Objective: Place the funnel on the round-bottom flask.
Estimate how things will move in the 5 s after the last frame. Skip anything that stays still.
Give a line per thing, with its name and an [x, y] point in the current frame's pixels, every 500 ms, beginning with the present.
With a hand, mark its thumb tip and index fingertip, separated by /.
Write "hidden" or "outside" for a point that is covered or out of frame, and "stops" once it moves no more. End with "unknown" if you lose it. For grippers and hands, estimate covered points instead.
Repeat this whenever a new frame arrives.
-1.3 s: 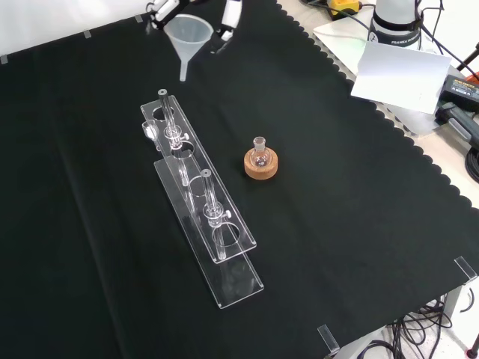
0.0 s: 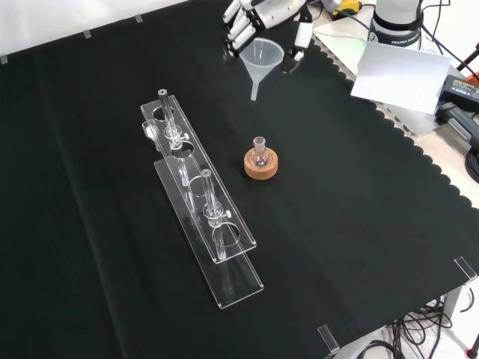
translucent plastic funnel: [260, 62] [263, 80] [265, 94] [263, 98] [261, 101] [259, 107] [257, 114] [258, 118] [259, 121] stops
white five-fingered robot hand: [284, 72]/[234, 56] [286, 88]/[236, 76] [286, 102]/[238, 93] [285, 105]/[236, 97] [284, 108]/[235, 101] [281, 115]/[233, 108] [278, 121]/[231, 115] [279, 124]/[232, 120] [280, 128]/[234, 123] stops

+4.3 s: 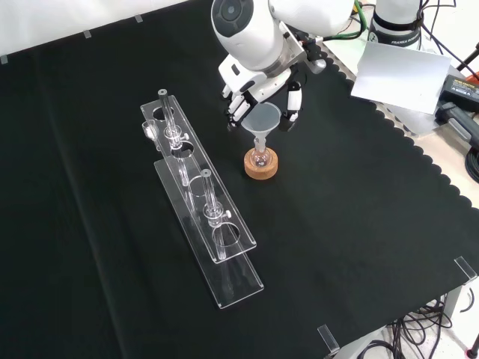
white five-fingered robot hand: [281, 129]/[236, 126] [281, 130]/[235, 127] [280, 131]/[235, 128] [281, 133]/[235, 130] [281, 134]/[235, 130] [282, 133]/[236, 129] [283, 132]/[237, 129] [284, 132]/[237, 129] [285, 132]/[236, 130] [289, 131]/[233, 124] [291, 116]/[230, 102]

